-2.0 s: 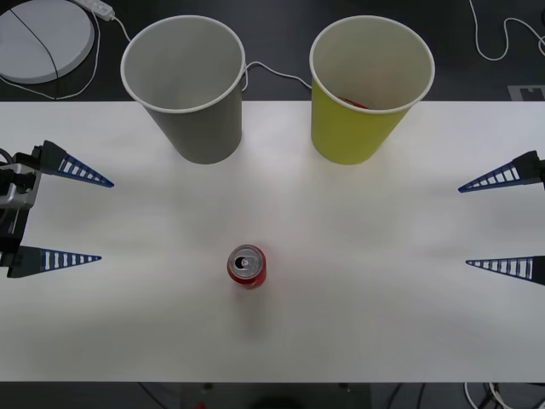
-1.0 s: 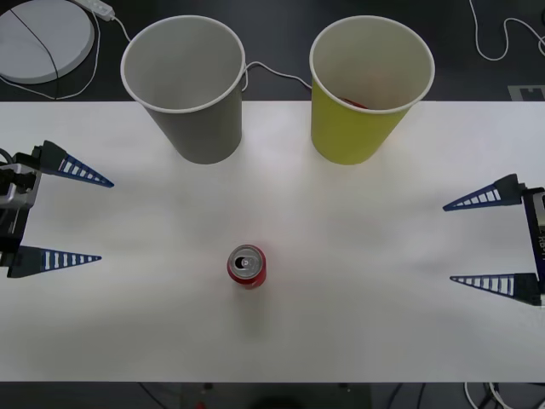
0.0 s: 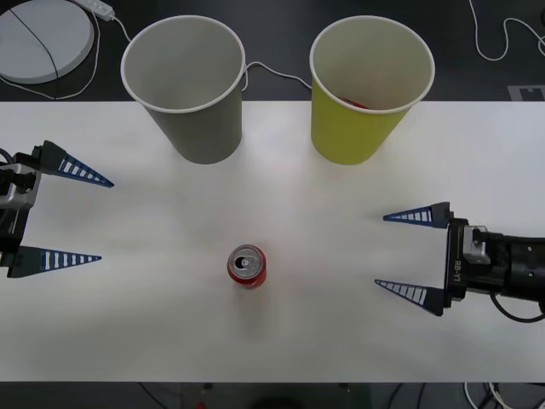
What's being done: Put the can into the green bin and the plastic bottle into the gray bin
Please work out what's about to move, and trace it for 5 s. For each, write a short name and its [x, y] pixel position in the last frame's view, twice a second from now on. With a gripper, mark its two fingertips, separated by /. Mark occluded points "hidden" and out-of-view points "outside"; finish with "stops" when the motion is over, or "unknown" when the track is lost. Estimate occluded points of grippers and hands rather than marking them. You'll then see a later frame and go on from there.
red soda can: [247, 267] [247, 267] [247, 267] [247, 267] [247, 267] [247, 267] [249, 264] [247, 259] [263, 250] [308, 231] [364, 210]
robot's right gripper: [378, 281]/[385, 222] [343, 283]/[355, 227] [297, 296]/[311, 241] [267, 300]/[283, 246] [248, 297]/[267, 244] [232, 294]/[253, 242] [234, 281]/[248, 245] [239, 264]/[242, 257] [256, 256]/[258, 249] [303, 238]/[304, 231] [365, 214]/[366, 208]

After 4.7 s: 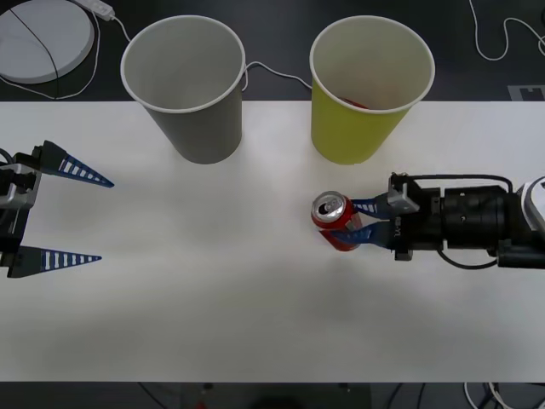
red soda can: [336, 221] [387, 200] [426, 179] [456, 153] [466, 116] [450, 75] [417, 44] [395, 58] [361, 92] [350, 111] [351, 112]
robot's right gripper: [334, 226]/[335, 219] [387, 206]/[388, 199] [420, 182]/[422, 177] [446, 159]/[449, 154] [464, 122]/[467, 117] [443, 75]/[447, 70] [406, 48]/[411, 43] [390, 39]/[395, 34] [378, 57]/[407, 18] [402, 60]/[428, 15] [430, 95]/[444, 39]

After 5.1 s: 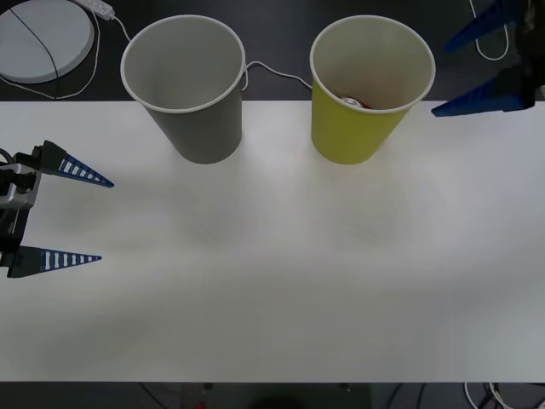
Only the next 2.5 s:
robot's right gripper: [438, 112]/[446, 53] [469, 167]/[465, 100] [484, 226]/[471, 153] [479, 256]/[466, 184] [466, 268]/[458, 198] [463, 271]/[456, 201]

